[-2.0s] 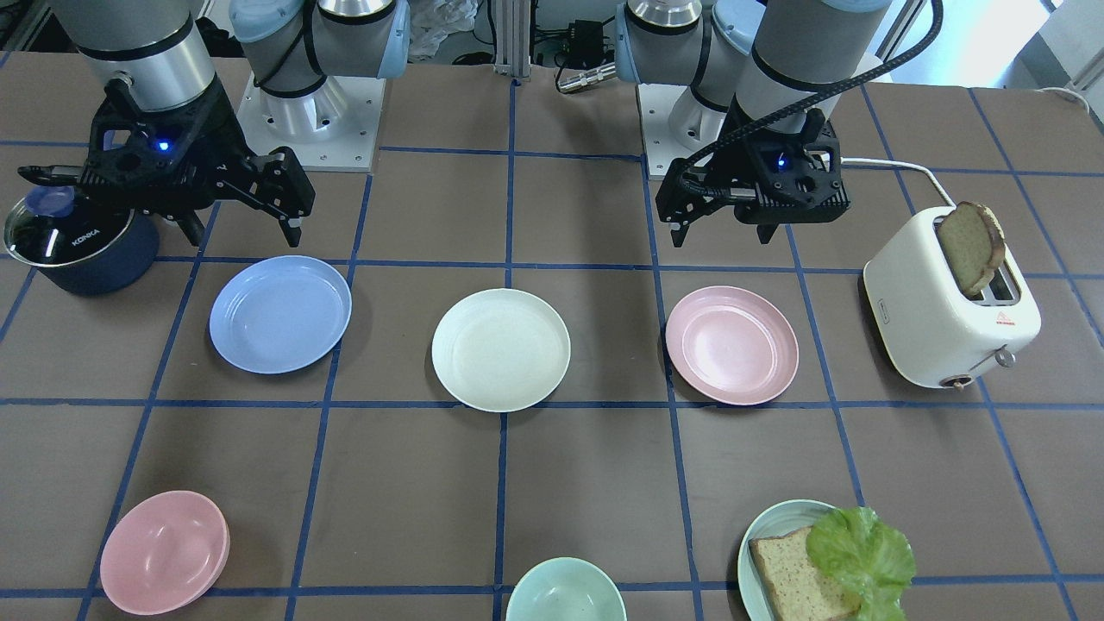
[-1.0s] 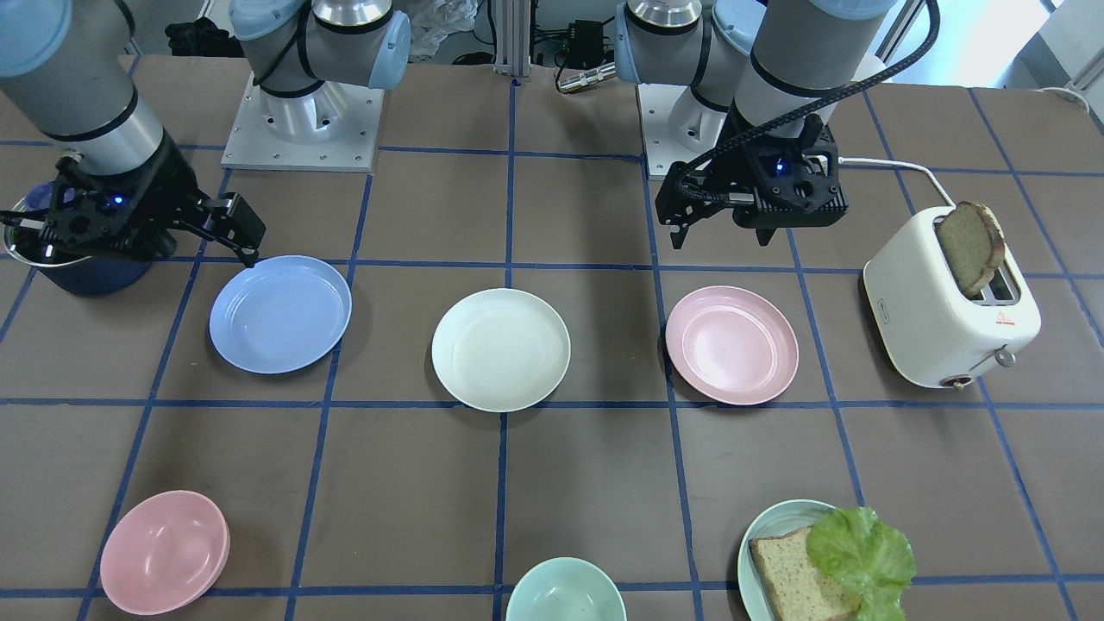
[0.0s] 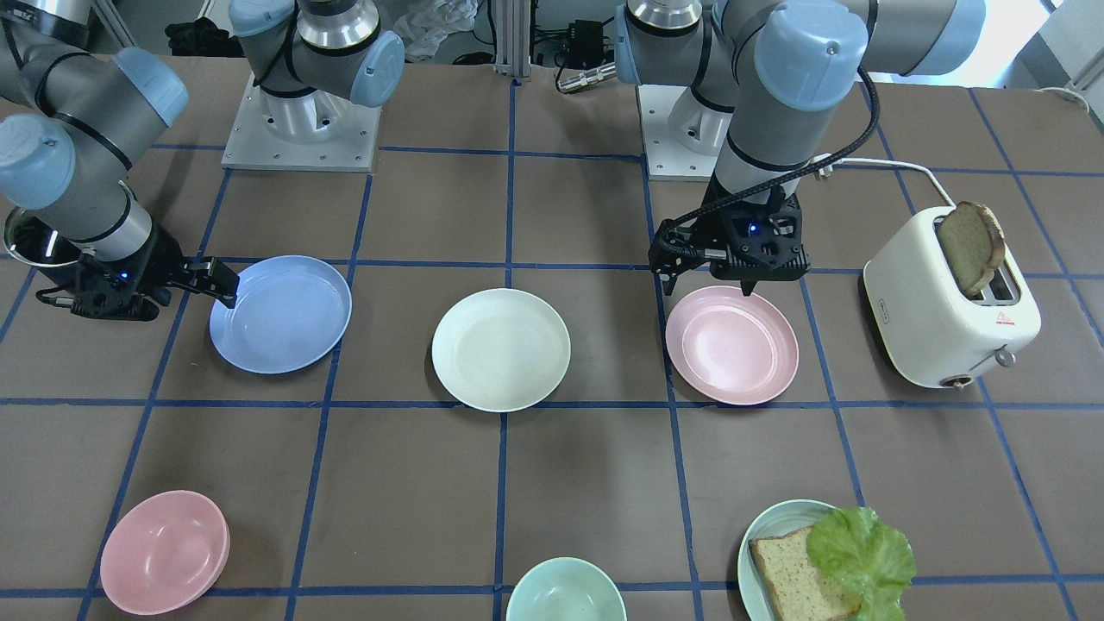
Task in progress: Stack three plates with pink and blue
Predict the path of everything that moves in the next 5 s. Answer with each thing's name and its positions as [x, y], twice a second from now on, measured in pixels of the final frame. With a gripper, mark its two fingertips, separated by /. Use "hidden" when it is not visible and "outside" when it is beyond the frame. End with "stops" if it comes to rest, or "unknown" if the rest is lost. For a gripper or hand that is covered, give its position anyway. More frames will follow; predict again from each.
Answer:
blue plate: [279, 314] [279, 314] [279, 315] [279, 318] [277, 321] [272, 325] [267, 328] [264, 330] [262, 331] [249, 329] [242, 328]
pink plate: [731, 345] [731, 345] [731, 345] [731, 345] [731, 345] [731, 345] [731, 345] [735, 350] [740, 357] [715, 361] [658, 361]
robot's left gripper: [741, 290]/[670, 290] [717, 299]/[662, 300] [703, 312]/[661, 314] [695, 324]/[662, 326] [692, 340]/[659, 342] [687, 352]/[657, 354] [680, 353]/[658, 355] [675, 354]/[661, 355] [677, 356]/[673, 357] [668, 361]/[665, 362] [597, 350]/[594, 351]
robot's right gripper: [232, 303]/[172, 300] [236, 305]/[181, 304] [238, 309]/[201, 309] [224, 312]/[221, 312] [213, 318]/[210, 318] [208, 320]/[205, 320] [204, 321]/[201, 321] [202, 320]/[199, 320] [199, 320]/[196, 320] [180, 319]/[177, 319] [175, 317]/[172, 317]

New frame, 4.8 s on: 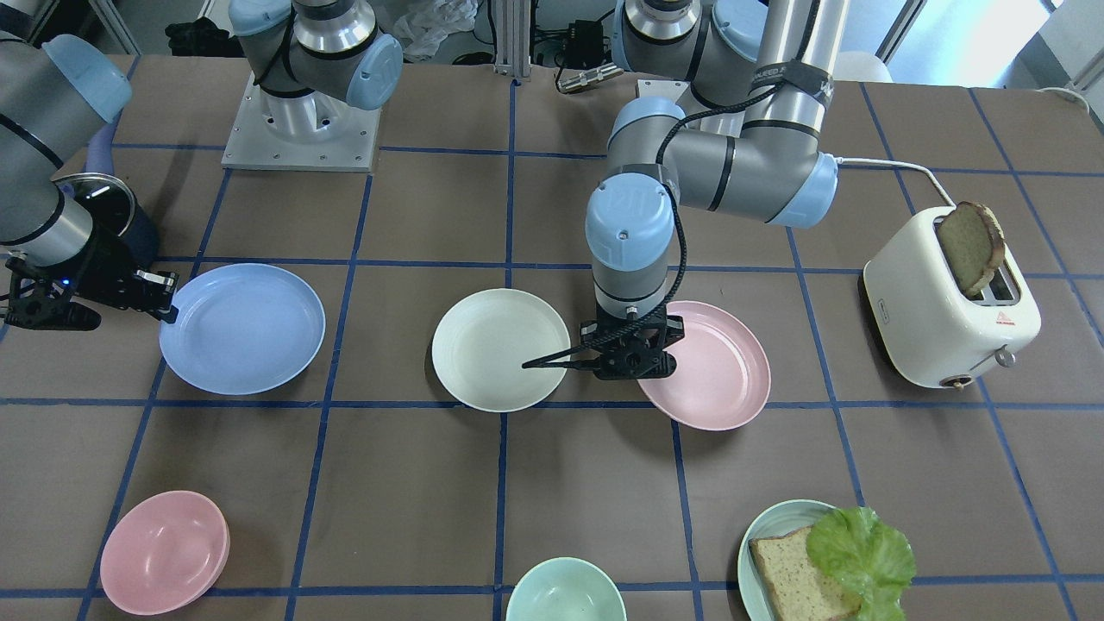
blue plate: [242, 328] [243, 328] [244, 328] [245, 329] [247, 329] [247, 330] [247, 330] [248, 330] [256, 330] [295, 332] [334, 334]
pink plate: [700, 364] [611, 357] [556, 351] [530, 346] [503, 342] stops
robot's left gripper: [632, 359]/[629, 359] [548, 346]/[545, 346] [451, 351]/[448, 351] [430, 342]/[427, 343] [436, 341]/[433, 341] [438, 345]/[435, 345] [439, 348]/[436, 348] [443, 346]/[430, 348] [465, 326]/[411, 336] [493, 316]/[426, 325] [581, 334]/[502, 334]
robot's right gripper: [174, 317]/[172, 317] [176, 317]/[173, 317] [175, 317]/[173, 317] [177, 317]/[174, 317] [179, 317]/[176, 317] [179, 317]/[177, 317] [179, 318]/[176, 318] [179, 318]/[176, 318] [183, 317]/[180, 317] [210, 317]/[207, 316] [264, 313]/[261, 313]

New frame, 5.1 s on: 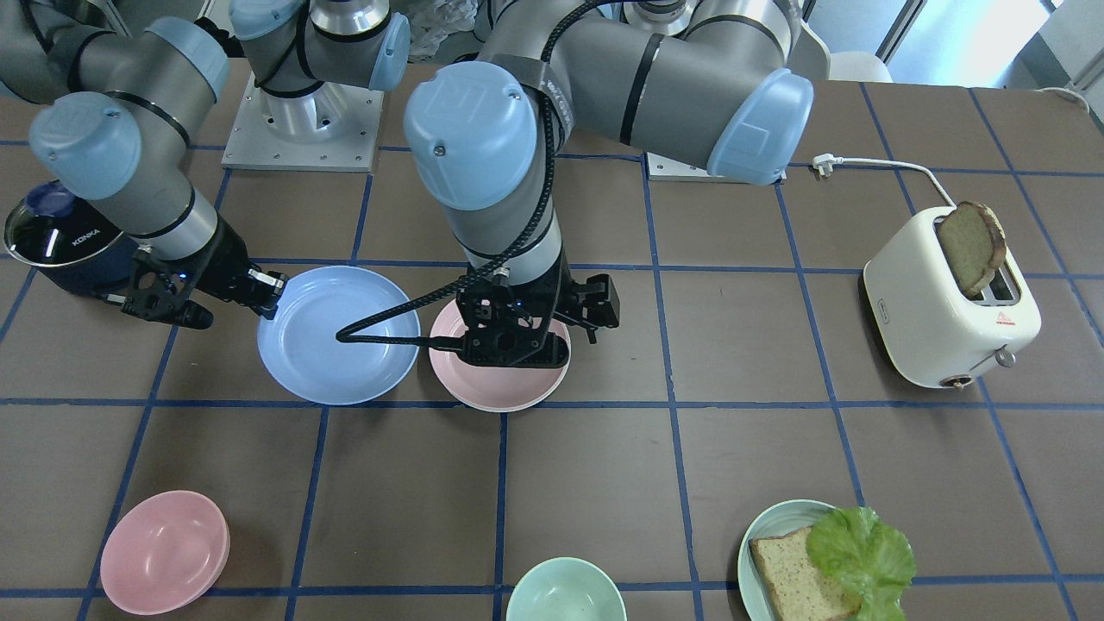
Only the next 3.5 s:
blue plate: [338, 335] [396, 336] [453, 338] [479, 341] [491, 345] stops
robot's left gripper: [589, 335]/[510, 335] [671, 337]/[590, 329] [743, 321]/[660, 309] [775, 299]/[694, 285] [785, 279]/[703, 266] [801, 257]/[716, 245] [808, 248]/[722, 237] [829, 248]/[743, 240]
robot's right gripper: [272, 312]/[269, 312] [342, 304]/[339, 304] [404, 304]/[401, 303] [420, 307]/[417, 307] [432, 316]/[397, 307] [374, 321]/[302, 310] [321, 274]/[236, 271] [316, 243]/[228, 243]

